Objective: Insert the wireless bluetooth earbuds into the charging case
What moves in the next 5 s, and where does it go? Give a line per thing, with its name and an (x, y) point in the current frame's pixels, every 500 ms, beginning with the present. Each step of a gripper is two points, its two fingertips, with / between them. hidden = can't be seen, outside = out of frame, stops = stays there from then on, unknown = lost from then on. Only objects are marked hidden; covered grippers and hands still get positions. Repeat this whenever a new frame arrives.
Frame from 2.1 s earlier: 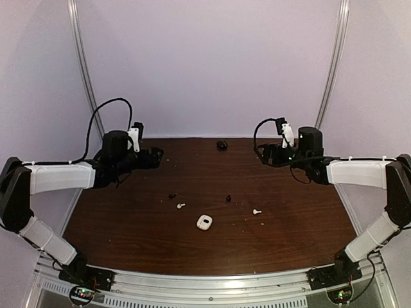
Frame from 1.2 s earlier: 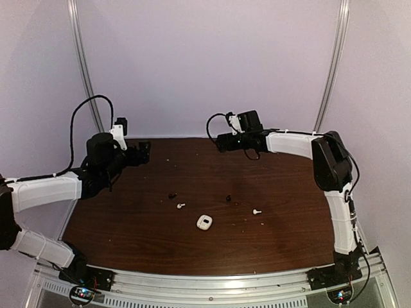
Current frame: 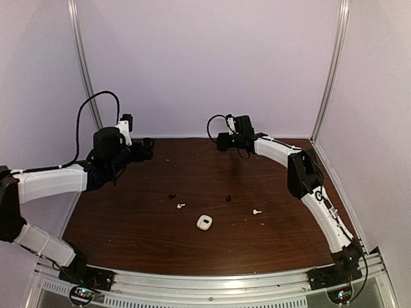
black charging case: (222, 146) (222, 146) (222, 146) (207, 149) (199, 151) (199, 151) (199, 151) (200, 151) (211, 154) (224, 157) (222, 159)
robot's left gripper: (132, 141)/(155, 141) (147, 137)/(167, 137) (152, 140)/(171, 139) (142, 149)/(161, 145) (144, 147)/(161, 144) (163, 146)/(176, 142) (175, 142)/(187, 136) (190, 144)/(201, 136) (209, 152)/(221, 150) (220, 166)/(230, 168) (185, 154)/(196, 153)
robot's right gripper: (219, 139)/(232, 138) (225, 132)/(236, 138) (222, 132)/(229, 140) (206, 140)/(214, 147) (191, 151)/(198, 155) (210, 144)/(219, 149) (225, 141)/(233, 147) (232, 139)/(240, 147) (243, 138)/(250, 146) (238, 133)/(245, 140) (218, 145)/(227, 151)

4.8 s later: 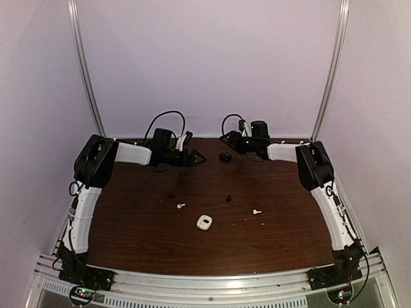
black charging case: (225, 157) (216, 164) (204, 182) (203, 186) (203, 187) (203, 187) (204, 187) (215, 175) (232, 169) (229, 164) (229, 162)
robot's left gripper: (196, 162)/(206, 161) (177, 156)/(189, 154) (166, 162)/(179, 163) (183, 172)/(194, 183) (199, 172)/(202, 187) (200, 183)/(200, 196) (203, 184)/(203, 195) (202, 180)/(204, 190) (229, 168)/(236, 180) (224, 159)/(234, 170) (225, 159)/(235, 171)
robot's right gripper: (222, 138)/(230, 144) (211, 152)/(218, 156) (208, 172)/(213, 176) (237, 145)/(242, 147) (246, 155)/(251, 154) (247, 157)/(251, 156) (249, 154)/(253, 154) (251, 156)/(257, 156) (232, 163)/(238, 163) (232, 162)/(237, 162) (229, 164)/(232, 164)

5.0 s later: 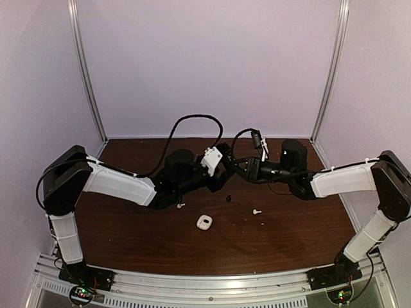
black charging case: (229, 162) (226, 164) (221, 165) (211, 175) (205, 184) (203, 186) (203, 186) (202, 185) (201, 185) (201, 181) (203, 181)
robot's left gripper: (225, 159)/(235, 171) (212, 152)/(231, 173) (192, 157)/(210, 177) (185, 160)/(192, 182) (203, 188)/(203, 203) (207, 189)/(206, 199) (207, 190)/(207, 196) (208, 189)/(208, 195) (206, 188)/(206, 194) (205, 185)/(206, 191) (207, 188)/(207, 194)
robot's right gripper: (229, 164)/(232, 164) (227, 165)/(229, 164) (223, 167)/(224, 165) (216, 174)/(216, 170) (207, 188)/(206, 183) (205, 190)/(205, 185) (206, 190)/(205, 185) (205, 189)/(205, 184) (205, 189)/(206, 175) (204, 184)/(206, 172) (206, 170)/(209, 161)

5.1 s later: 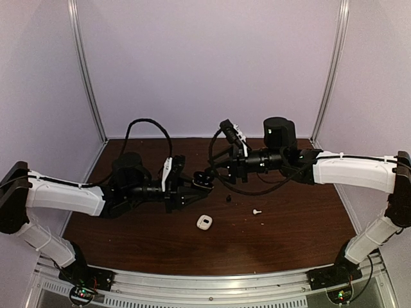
black charging case: (204, 181) (192, 183) (183, 177) (182, 176) (182, 176) (182, 176) (181, 176) (180, 177) (177, 176) (173, 175) (171, 175)
black earbud: (229, 199) (229, 199) (229, 199) (229, 199) hidden hidden (231, 197) (231, 197) hidden hidden (223, 218)
robot's left gripper: (206, 188)/(207, 195) (194, 188)/(194, 193) (187, 182)/(188, 187) (186, 181)/(187, 186) (185, 181)/(187, 186) (185, 180)/(187, 186) (185, 180)/(186, 185) (183, 181)/(185, 186) (182, 181)/(184, 186) (177, 179)/(179, 184) (176, 179)/(178, 184)
robot's right gripper: (206, 170)/(209, 161) (217, 158)/(220, 149) (224, 183)/(233, 179) (226, 198)/(234, 192) (225, 202)/(233, 196) (224, 195)/(233, 190) (235, 200)/(238, 198) (233, 202)/(239, 197) (226, 199)/(230, 196) (211, 227)/(212, 224) (231, 215)/(236, 207)

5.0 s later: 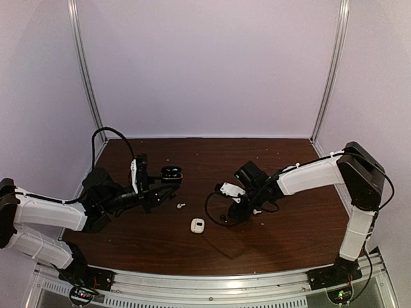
black charging case: (171, 175) (171, 175) (171, 175) (171, 176) (171, 176) (171, 178) (169, 181) (172, 184) (181, 184) (187, 182) (189, 179)
black earbud: (223, 218) (223, 218) (223, 218) (223, 218) hidden hidden hidden (220, 166) (213, 170) (208, 171) (206, 169)
robot's left gripper: (176, 179)/(178, 184) (176, 179)/(178, 184) (175, 179)/(177, 185) (176, 180)/(177, 185) (176, 181)/(178, 186) (176, 181)/(178, 186) (174, 182)/(176, 188) (175, 187)/(177, 195) (186, 189)/(187, 198) (194, 183)/(194, 191) (195, 183)/(196, 190)
robot's right gripper: (230, 216)/(235, 208) (230, 212)/(236, 204) (218, 213)/(224, 205) (222, 221)/(226, 213) (221, 220)/(224, 215) (220, 218)/(223, 214) (219, 191)/(222, 187) (222, 158)/(224, 154) (214, 170)/(216, 164) (209, 169)/(211, 163) (207, 171)/(209, 165)

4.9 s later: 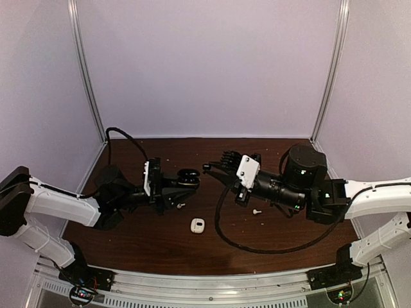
black charging case: (188, 179) (192, 179) (194, 181) (194, 181) (194, 180) (195, 182) (198, 185) (200, 186) (200, 187) hidden (174, 172)
black earbud: (206, 168) (204, 173) hidden hidden hidden hidden hidden hidden hidden (213, 237) (192, 251)
robot's left gripper: (194, 183)/(195, 190) (197, 182)/(197, 189) (198, 185)/(199, 192) (199, 185)/(199, 193) (198, 184)/(199, 191) (199, 187)/(200, 194) (203, 190)/(203, 197) (204, 192)/(203, 199) (204, 193)/(204, 200) (204, 191)/(204, 199) (187, 182)/(189, 187)
robot's right gripper: (206, 171)/(209, 165) (204, 177)/(206, 171) (203, 179)/(205, 174) (202, 180)/(204, 175) (202, 184)/(204, 179) (202, 190)/(207, 176) (201, 194)/(205, 180) (199, 199)/(201, 186) (199, 196)/(201, 187) (201, 191)/(203, 185) (223, 183)/(229, 169)

